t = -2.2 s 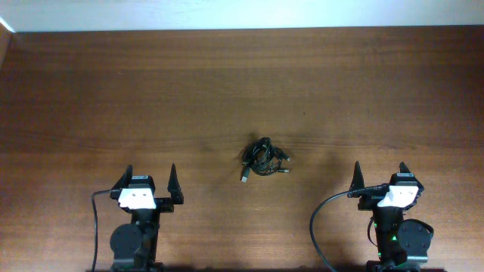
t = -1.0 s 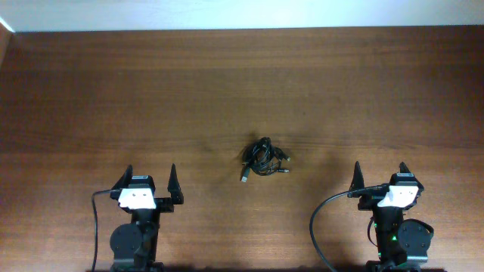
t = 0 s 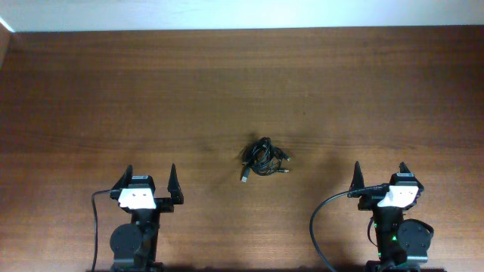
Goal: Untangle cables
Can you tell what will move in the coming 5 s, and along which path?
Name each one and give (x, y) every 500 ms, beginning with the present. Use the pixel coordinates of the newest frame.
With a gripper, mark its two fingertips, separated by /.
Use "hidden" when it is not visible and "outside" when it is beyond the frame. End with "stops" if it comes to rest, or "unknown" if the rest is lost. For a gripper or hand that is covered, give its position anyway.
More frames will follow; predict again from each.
robot's left gripper: (132, 166)/(173, 165) (132, 166)/(173, 165) (132, 166)/(173, 165) (132, 166)/(173, 165) (132, 166)/(173, 165) (132, 166)/(173, 165) (132, 166)/(173, 165) (132, 166)/(173, 165) (132, 166)/(173, 165) (131, 166)/(171, 165) (151, 152)/(193, 168)
robot's right gripper: (358, 163)/(399, 163) (358, 163)/(399, 163) (358, 163)/(399, 163) (358, 163)/(399, 163) (358, 163)/(399, 163) (327, 176)/(364, 154) (354, 190)/(402, 169) (336, 196)/(370, 174) (326, 165)/(360, 167) (283, 155)/(314, 154) (279, 156)/(309, 157)

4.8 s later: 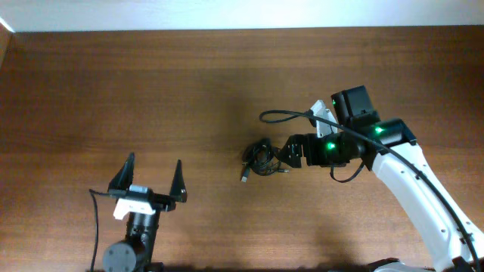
thick black USB cable: (262, 155) (262, 155) (262, 155) (262, 155) (262, 155) (262, 155) (279, 149) (299, 124) (306, 138) (306, 136) (275, 136)
thin black tangled cable: (265, 159) (265, 159) (265, 159) (265, 159) (265, 159) (265, 159) (284, 153) (305, 129) (311, 147) (314, 141) (282, 138)
robot's left gripper: (135, 153)/(179, 160) (159, 129)/(200, 151) (219, 125)/(238, 138) (243, 151)/(269, 170) (257, 143)/(277, 159) (261, 154)/(267, 158) (284, 144)/(284, 144) (300, 124)/(300, 124) (308, 134)/(308, 134) (308, 133)/(308, 133) (276, 123)/(276, 123)
robot's right gripper: (280, 157)/(310, 157) (289, 152)/(318, 155) (328, 148)/(354, 164) (328, 147)/(354, 162) (328, 146)/(354, 162) (328, 146)/(354, 162) (325, 145)/(349, 161) (318, 142)/(338, 159) (308, 136)/(330, 149) (323, 144)/(354, 158) (326, 144)/(357, 160)

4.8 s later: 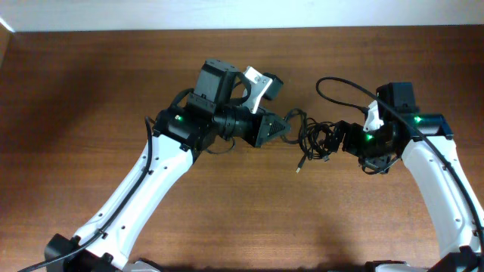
thick black USB cable: (305, 135) (229, 136) (268, 138) (307, 139) (305, 134) (278, 133) (257, 129) (270, 127) (295, 126) (309, 122) (301, 115)
thin black tangled cable: (317, 141) (231, 134) (270, 139) (309, 144) (307, 145) (317, 146) (265, 144) (269, 146) (293, 150) (301, 152) (313, 155)
robot's left gripper: (287, 127)/(287, 127) (246, 123)/(246, 123) (281, 123)/(281, 123) (304, 129)/(304, 129) (303, 124)/(303, 124) (244, 118)/(244, 118) (234, 115)/(234, 115) (293, 113)/(293, 113) (293, 122)/(293, 122) (316, 112)/(316, 112) (292, 104)/(292, 104)
robot's right gripper: (327, 145)/(359, 160) (328, 144)/(361, 160) (321, 141)/(351, 158) (305, 139)/(334, 153) (308, 148)/(339, 161) (322, 148)/(351, 167) (318, 145)/(345, 164) (310, 144)/(336, 160) (300, 129)/(317, 144) (293, 141)/(318, 152) (319, 149)/(352, 164)

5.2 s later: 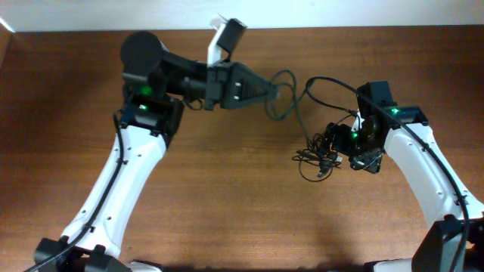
thick black USB cable: (292, 110) (255, 113) (281, 114) (286, 104) (283, 90) (280, 81) (288, 79) (289, 76) (295, 79) (272, 98) (291, 81)
thin black tangled cable: (318, 156) (280, 138) (275, 143) (286, 157) (301, 172) (298, 171) (301, 169) (301, 159) (319, 161) (287, 172) (300, 166)
robot's left gripper: (275, 93)/(275, 93) (243, 89)/(243, 89) (282, 106)/(282, 106) (317, 94)/(317, 94) (290, 78)/(290, 78) (282, 61)/(282, 61) (298, 67)/(298, 67) (298, 65)/(298, 65) (290, 70)/(290, 70) (286, 80)/(286, 80) (300, 68)/(300, 68)
robot's right gripper: (321, 148)/(354, 164) (325, 147)/(358, 163) (309, 135)/(339, 151) (305, 134)/(333, 150) (295, 137)/(320, 150) (283, 135)/(298, 148) (272, 138)/(291, 148) (291, 140)/(297, 142) (318, 137)/(333, 144) (297, 125)/(314, 138) (286, 137)/(304, 148)

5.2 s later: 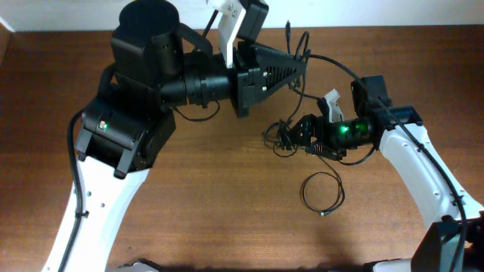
thick black USB cable: (298, 74) (312, 65) (254, 63) (247, 57) (250, 67) (177, 80) (153, 96) (161, 112) stops
thin black tangled cable: (305, 163) (309, 161) (303, 166) (277, 164) stops
robot's left gripper: (302, 66)/(302, 66) (309, 62)/(309, 62) (217, 31)/(217, 31) (248, 45)/(248, 45) (231, 40)/(231, 40) (140, 14)/(140, 14) (142, 74)/(146, 72) (137, 92)/(157, 86) (134, 86)/(159, 83) (163, 92)/(185, 93) (164, 87)/(178, 89)
robot's right gripper: (285, 138)/(305, 149) (298, 142)/(324, 153) (326, 144)/(355, 160) (312, 136)/(338, 151) stops

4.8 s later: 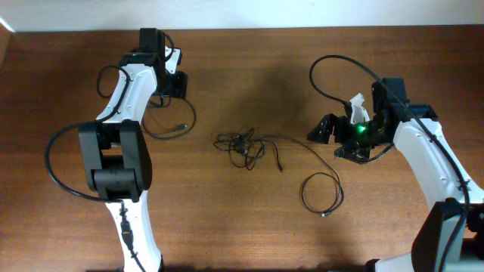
thick black USB cable: (163, 110) (163, 110) (164, 109) (161, 84) (157, 46) (166, 39) (175, 32) (133, 53) (115, 70) (118, 72) (119, 73)
robot's left gripper: (166, 89)/(185, 90) (165, 87)/(176, 88) (168, 87)/(172, 87) (164, 74)/(164, 74) outside outside outside (97, 12)/(97, 12) (24, 57)/(48, 38) (45, 92)/(68, 71) (57, 102)/(78, 77)

